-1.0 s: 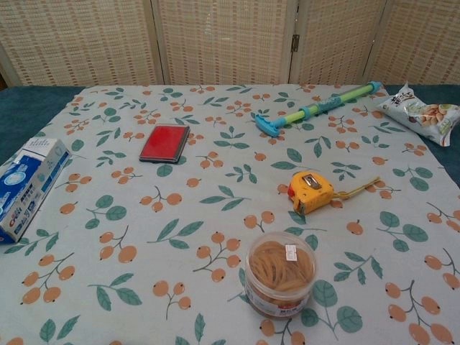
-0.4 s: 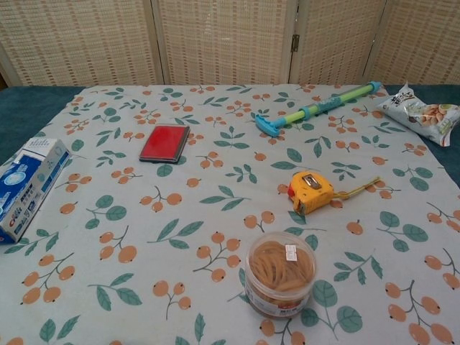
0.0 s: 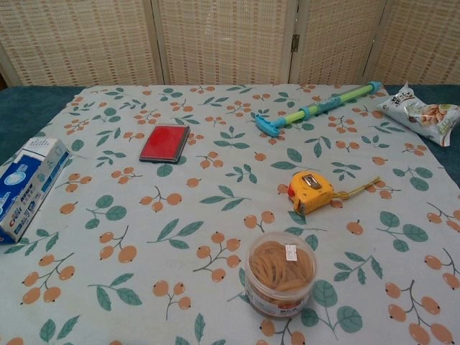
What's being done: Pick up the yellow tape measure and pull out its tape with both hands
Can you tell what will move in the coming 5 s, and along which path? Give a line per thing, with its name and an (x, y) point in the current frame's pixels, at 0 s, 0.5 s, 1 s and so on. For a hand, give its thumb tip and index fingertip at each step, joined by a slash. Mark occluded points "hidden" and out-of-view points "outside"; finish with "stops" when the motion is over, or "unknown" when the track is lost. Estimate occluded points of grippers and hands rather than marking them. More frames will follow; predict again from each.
yellow tape measure: (311, 192) (311, 192) (311, 192) (311, 192) (311, 171) (292, 114) (249, 101) (218, 105) (208, 105) (211, 107) (214, 106)
left robot hand: outside outside outside outside outside (54, 106)/(72, 38) (154, 105)/(169, 16) (193, 106)/(208, 19) (211, 108)/(224, 22) (207, 104)/(218, 22) (205, 100)/(215, 33)
right robot hand: outside (400, 170)/(354, 116) (331, 202)/(285, 158) (322, 206)/(290, 171) (318, 187)/(290, 157) (292, 134)/(277, 96) (247, 121)/(244, 80) (215, 124)/(214, 84) (204, 124)/(203, 85) (207, 126)/(206, 86) (210, 125)/(209, 86)

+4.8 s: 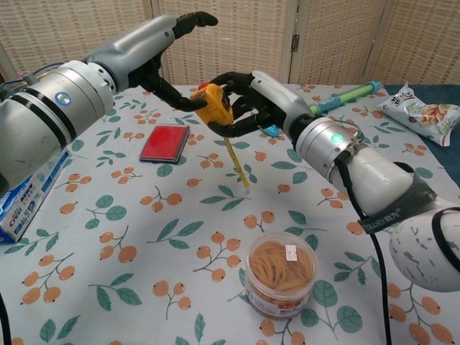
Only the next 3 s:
yellow tape measure: (213, 106) (216, 106) (218, 105) (222, 105) (256, 111) (327, 119) (391, 124)
left robot hand: (206, 103)/(217, 23) (202, 94)/(211, 47) (199, 85)/(206, 68) (193, 75)/(195, 71) (149, 56)/(152, 51) (66, 35)/(69, 29) (12, 31)/(17, 24)
right robot hand: (209, 125)/(208, 86) (212, 125)/(212, 86) (215, 124)/(215, 85) (220, 123)/(219, 86) (259, 131)/(253, 93) (332, 141)/(318, 103) (397, 148)/(379, 107)

